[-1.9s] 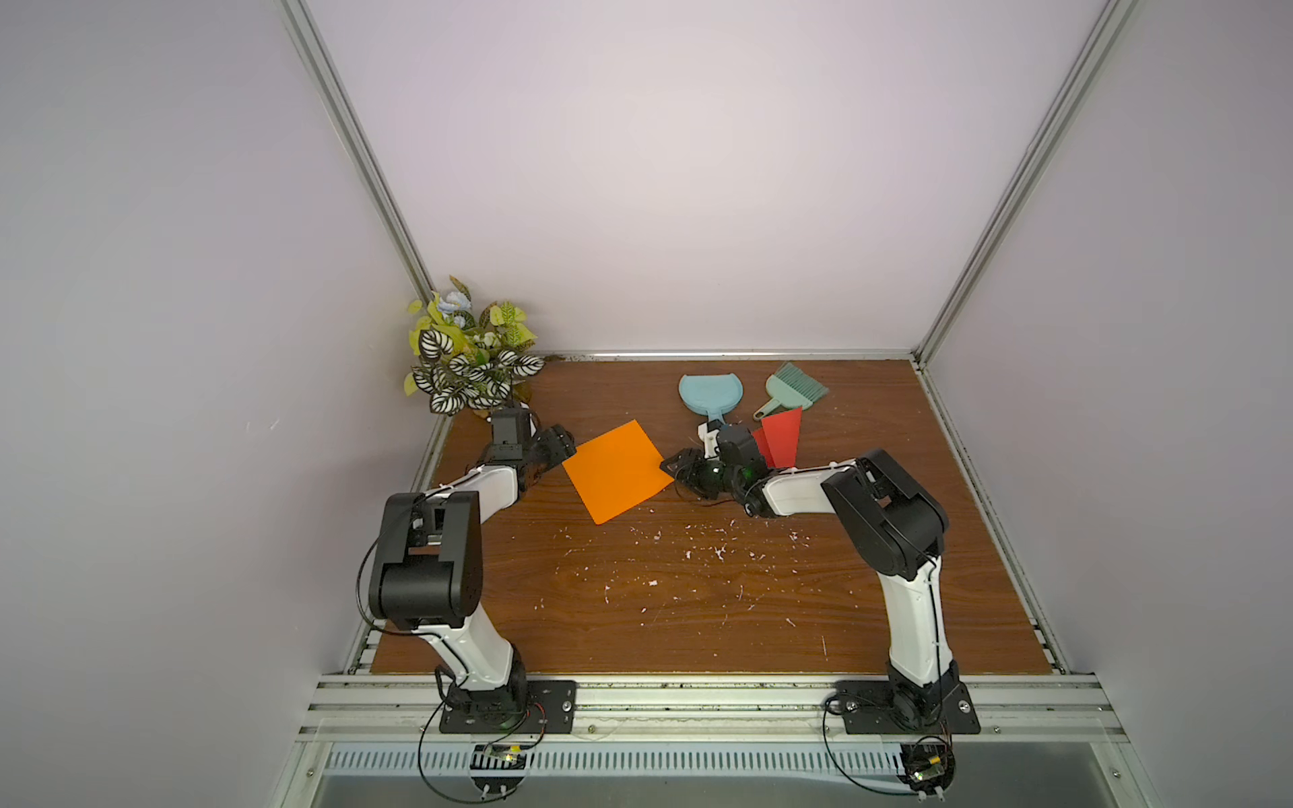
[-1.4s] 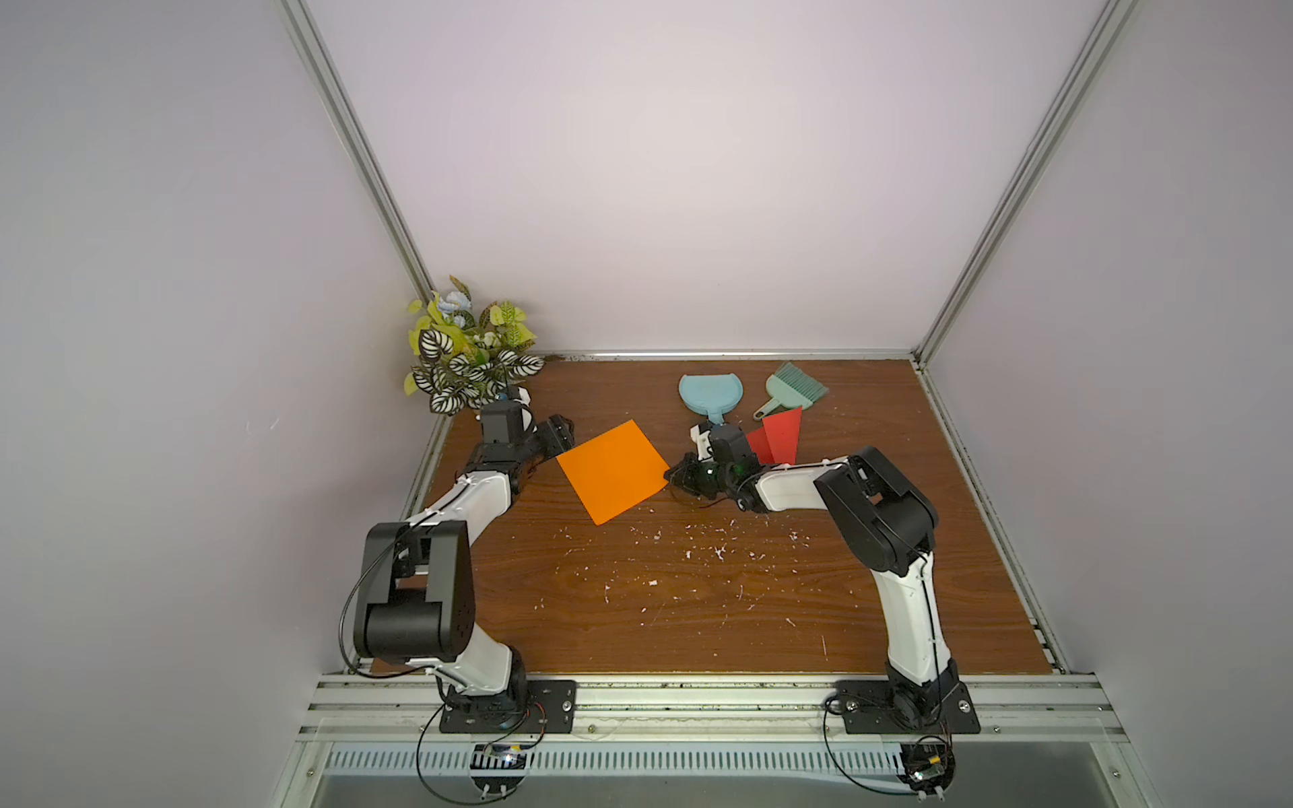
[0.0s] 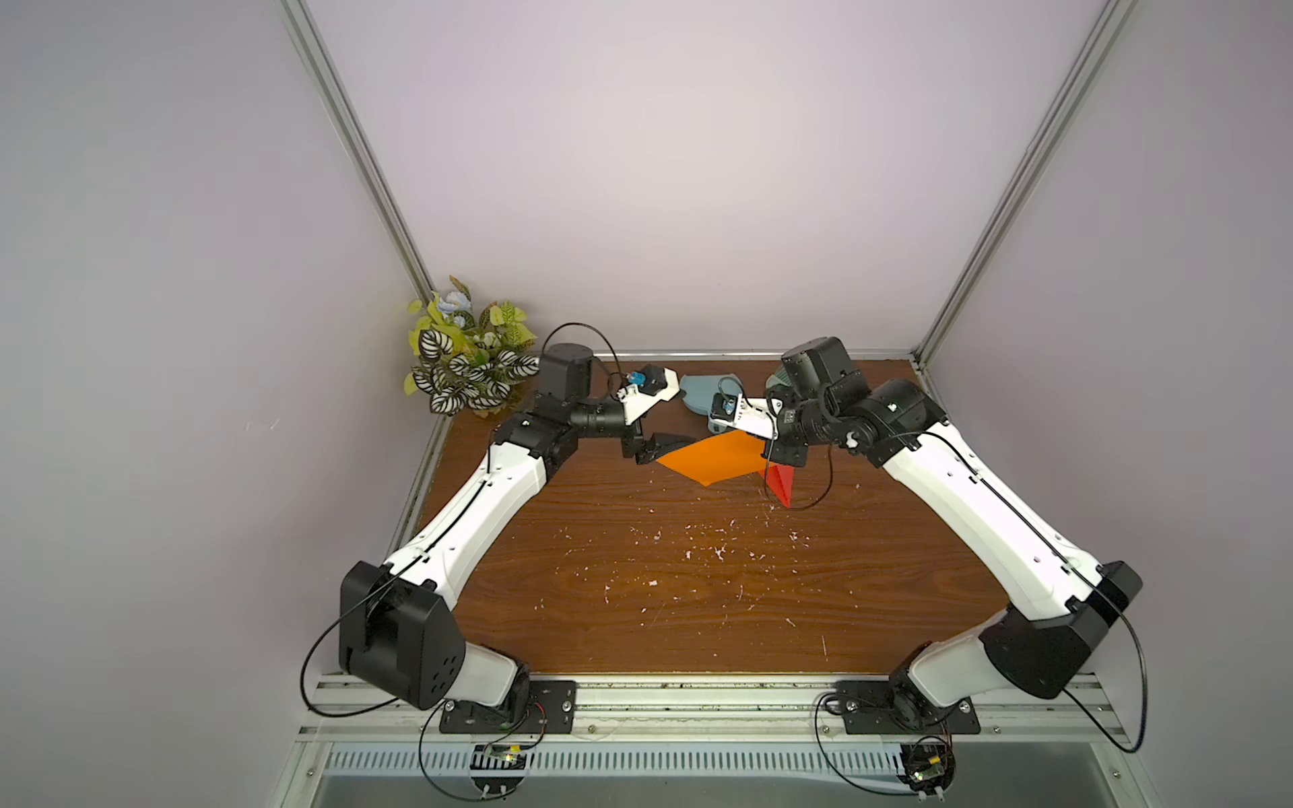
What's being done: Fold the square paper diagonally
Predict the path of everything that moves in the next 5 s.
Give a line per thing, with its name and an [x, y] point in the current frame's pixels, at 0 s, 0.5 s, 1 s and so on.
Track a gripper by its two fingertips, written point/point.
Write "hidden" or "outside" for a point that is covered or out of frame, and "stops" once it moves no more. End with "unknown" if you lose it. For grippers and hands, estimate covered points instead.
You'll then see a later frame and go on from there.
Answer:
orange square paper: [715, 454] [724, 477] [714, 465] [716, 439] [718, 413] [718, 391] [712, 387] [707, 384] [702, 387] [694, 389] [686, 414]
robot's left gripper: [685, 395]/[694, 439] [721, 423]/[727, 457] [727, 440]/[730, 456] [721, 438]/[721, 438] [705, 388]/[705, 388] [696, 370]/[696, 370] [697, 364]/[698, 364] [678, 360]/[679, 360] [679, 359]/[679, 359] [679, 363]/[679, 364] [677, 376]/[677, 376]
robot's right gripper: [750, 429]/[750, 428] [749, 436]/[749, 434] [745, 434]/[745, 432] [755, 442]/[764, 406] [791, 449]/[841, 409] [765, 455]/[816, 423] [754, 437]/[809, 407] [727, 451]/[748, 417] [727, 445]/[756, 410] [727, 435]/[736, 418] [720, 458]/[721, 451]

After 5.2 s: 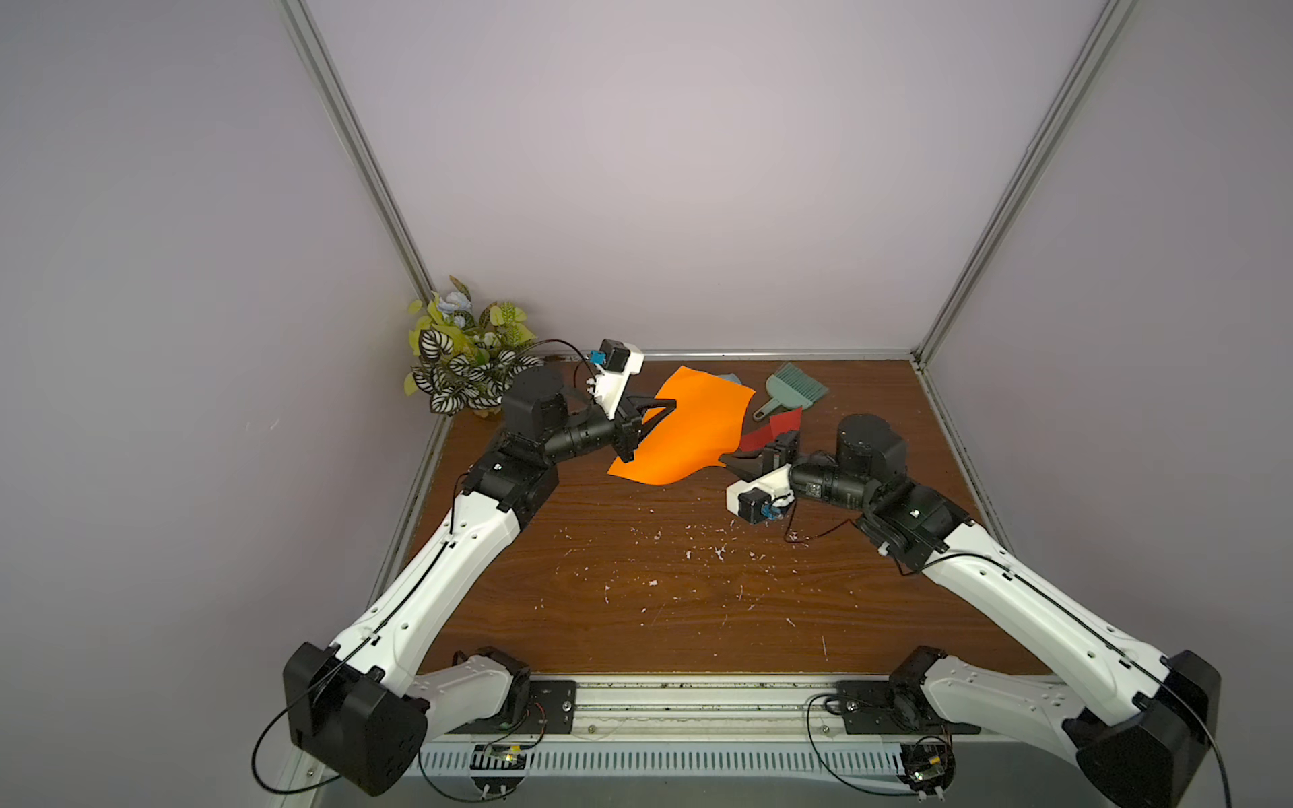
orange square paper: [683, 426] [679, 491] [683, 528] [685, 532] [685, 535] [683, 535] [684, 527] stops
robot's left gripper: [674, 403]/[674, 403] [674, 470]/[674, 470] [680, 521]/[680, 522] stops
robot's right gripper: [720, 460]/[720, 458] [710, 504]/[710, 503] [701, 511]/[700, 510] [701, 515]/[701, 513] [704, 521]/[704, 520] [703, 519]/[703, 518] [698, 505]/[698, 503] [696, 498]/[696, 497] [695, 494]/[695, 493] [706, 502]/[705, 487] [736, 499]/[737, 486]

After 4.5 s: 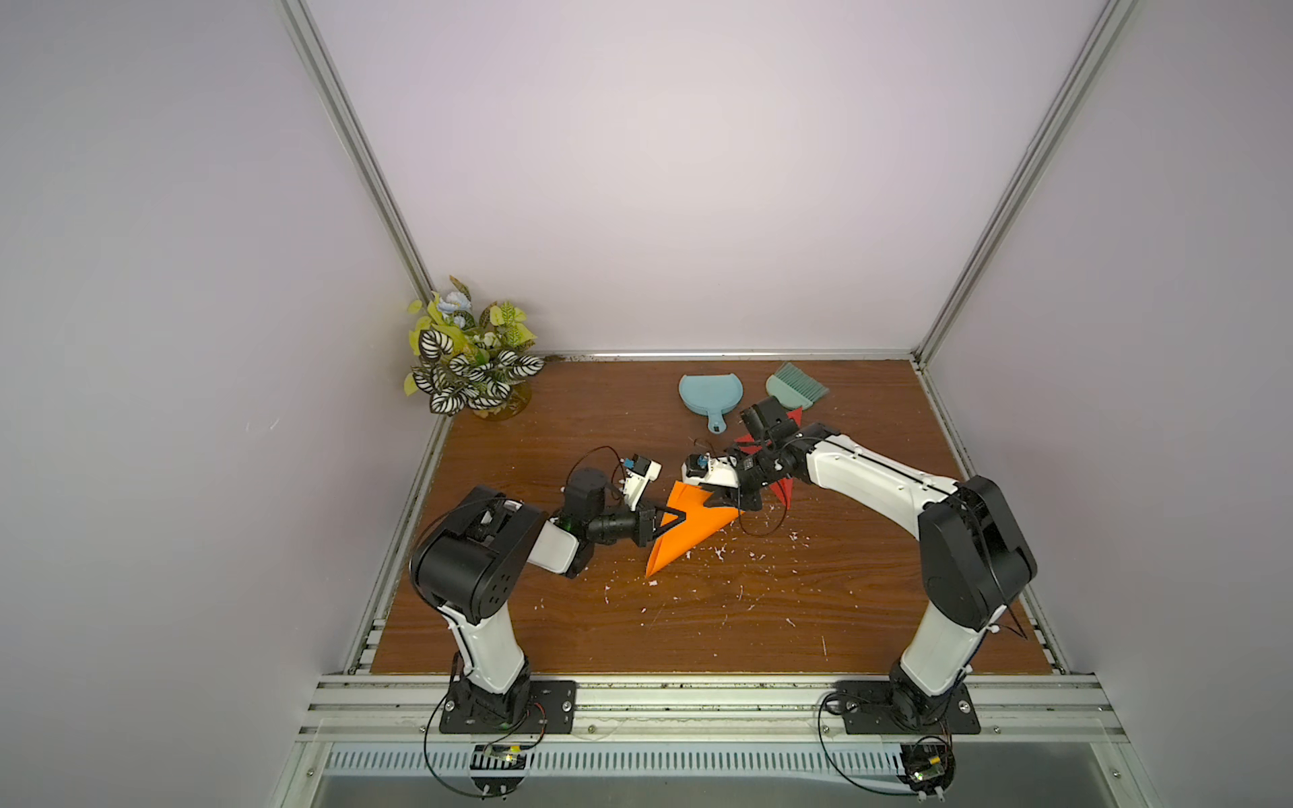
robot's right gripper: [706, 502]/[705, 487] [736, 499]/[737, 486] [732, 511]/[733, 499] [735, 508]/[737, 495] [729, 509]/[729, 502] [725, 502]/[725, 502] stops

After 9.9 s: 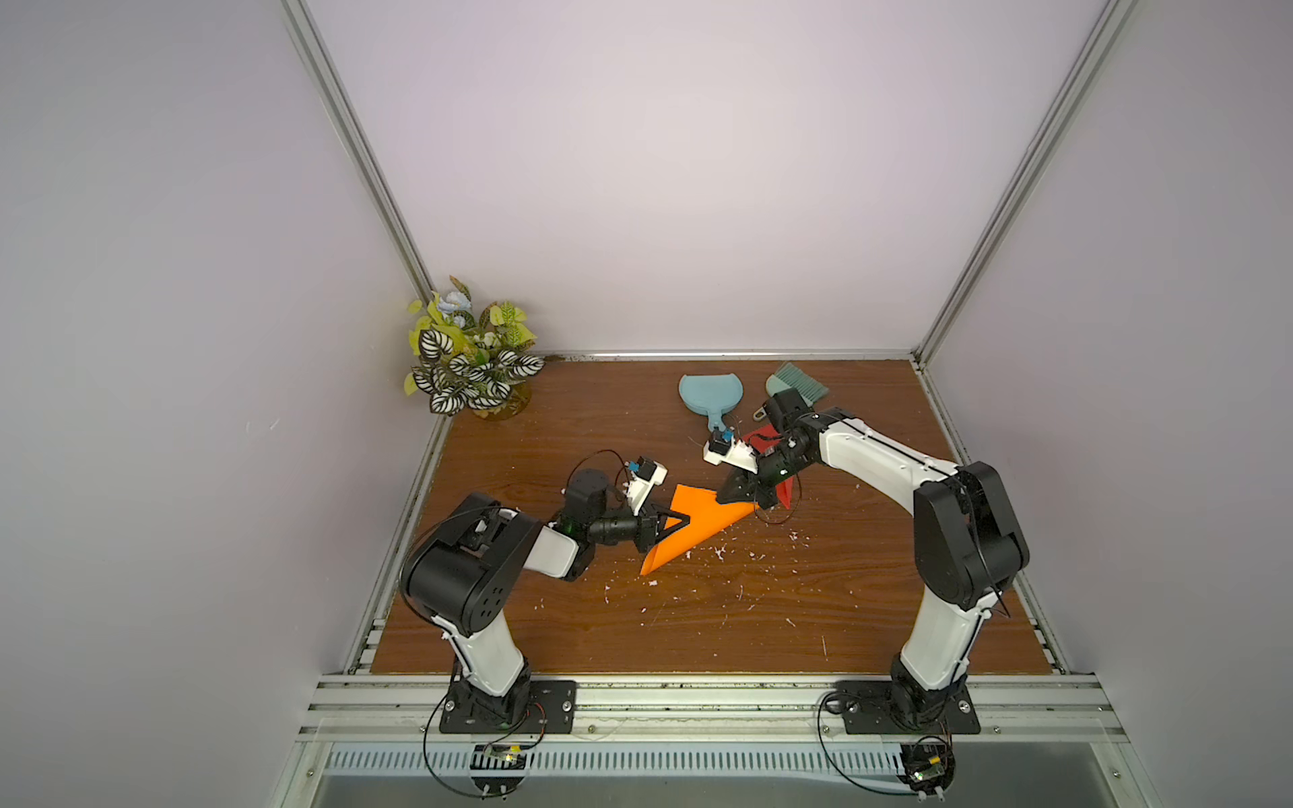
robot's left gripper: [689, 520]/[690, 521] [689, 520]/[689, 521] [695, 516]/[695, 517] [695, 519]/[696, 519] [695, 520]/[695, 520] [695, 519]/[695, 519] [695, 519]/[696, 519] [697, 516]/[697, 516] [694, 513]/[698, 518] [691, 492]/[702, 516] [698, 496]/[705, 514]
robot's right gripper: [717, 499]/[717, 498] [717, 499]/[717, 497] [720, 480]/[721, 458] [697, 497]/[694, 467] [696, 502]/[694, 475] [693, 501]/[691, 484] [693, 497]/[692, 489] [692, 497]/[692, 490] stops

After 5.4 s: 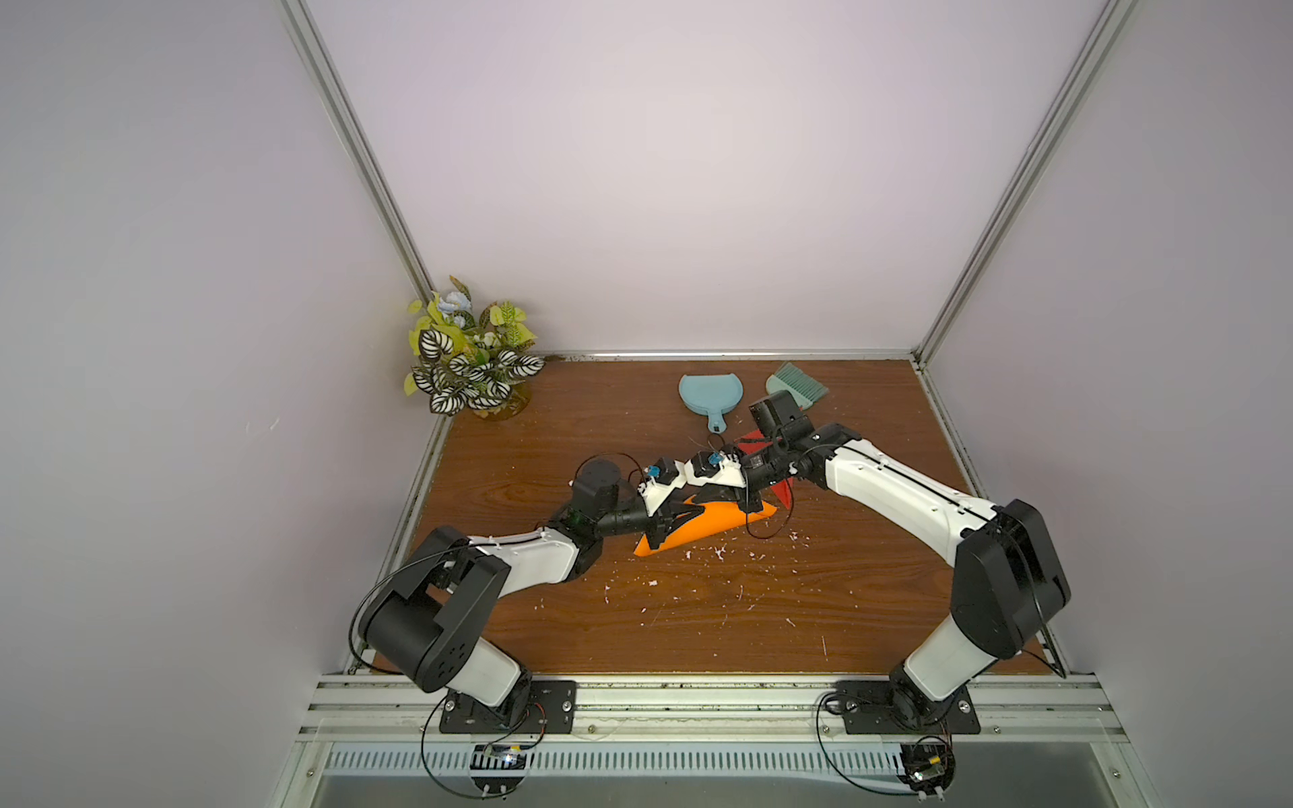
orange square paper: [703, 519] [701, 514] [698, 501] [672, 500] [655, 499] stops
robot's left gripper: [702, 504]/[704, 510] [702, 506]/[702, 507] [704, 488]/[704, 488] [662, 484]/[662, 484] [643, 488]/[643, 488] [640, 486]/[640, 486] [637, 486]/[637, 486] stops
robot's right gripper: [692, 498]/[692, 497] [696, 493]/[694, 475] [741, 438]/[759, 417] [705, 473]/[718, 471] [668, 481]/[675, 481] [646, 481]/[647, 481] [651, 489]/[652, 489] [669, 500]/[670, 500] [673, 493]/[675, 493] [664, 499]/[665, 499] [662, 493]/[663, 493]

